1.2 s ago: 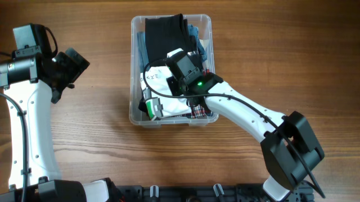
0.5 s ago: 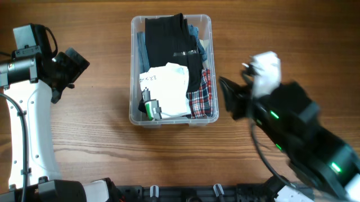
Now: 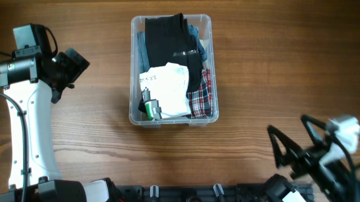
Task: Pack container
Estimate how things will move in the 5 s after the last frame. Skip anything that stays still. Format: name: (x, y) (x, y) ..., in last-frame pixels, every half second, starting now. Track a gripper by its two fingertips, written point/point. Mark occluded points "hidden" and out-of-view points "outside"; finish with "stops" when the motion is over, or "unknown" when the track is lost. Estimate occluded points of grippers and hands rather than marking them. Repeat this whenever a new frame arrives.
robot's right gripper: (269, 125)/(300, 115) (282, 159)/(316, 148) (281, 165)/(314, 154) (282, 155)/(315, 142) (258, 123)/(291, 114) (224, 107)/(252, 97) (235, 105)/(264, 95) (236, 109)/(264, 100) (233, 112)/(262, 102) stops

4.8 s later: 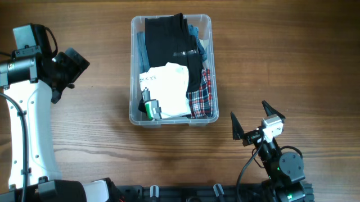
robot's left gripper: (60, 89)/(82, 65) (60, 89)/(82, 65) (54, 116)/(79, 91) (62, 148)/(86, 127) (81, 102)/(104, 96) (91, 102)/(119, 101) (97, 107)/(125, 107) (100, 106)/(129, 109) stops

